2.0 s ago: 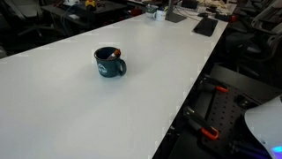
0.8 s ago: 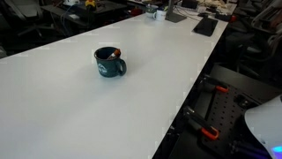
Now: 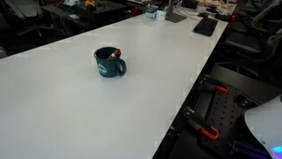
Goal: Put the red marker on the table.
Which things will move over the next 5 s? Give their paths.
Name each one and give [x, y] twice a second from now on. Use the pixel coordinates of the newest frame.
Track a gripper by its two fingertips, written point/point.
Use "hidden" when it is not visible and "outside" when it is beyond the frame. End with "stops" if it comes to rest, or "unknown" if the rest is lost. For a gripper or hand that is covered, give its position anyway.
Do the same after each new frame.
gripper: outside outside outside outside outside [96, 1]/outside [103, 15]/[98, 13] [113, 23]/[111, 25] [116, 26]/[115, 29] [114, 31]/[113, 35] [101, 28]/[99, 32]

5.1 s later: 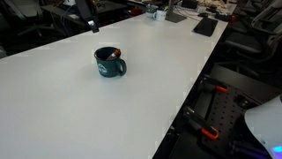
red marker: [110, 59] [110, 59] [110, 59] [110, 59] [110, 59] [110, 59] [110, 59] [110, 59] [110, 60] [112, 45] [121, 17]
gripper: [98, 27]/[96, 32] [88, 28]/[85, 33] [91, 36]/[85, 43] [102, 44]/[96, 51] [113, 44]/[108, 50] [116, 45]/[111, 52] [113, 46]/[109, 53] [114, 51]/[111, 57] [114, 55]/[113, 57] [114, 50]/[113, 51] [124, 6]/[123, 6]

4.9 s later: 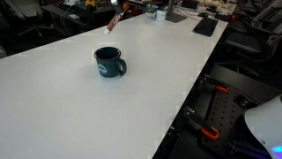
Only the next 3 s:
red marker: [117, 18] [143, 16] [151, 37] [142, 50] [140, 55] [137, 59] [136, 62]
gripper: [121, 12]/[120, 13] [150, 10]/[149, 11] [156, 34]/[154, 36] [143, 48]/[142, 50] [139, 51]/[136, 56] stops

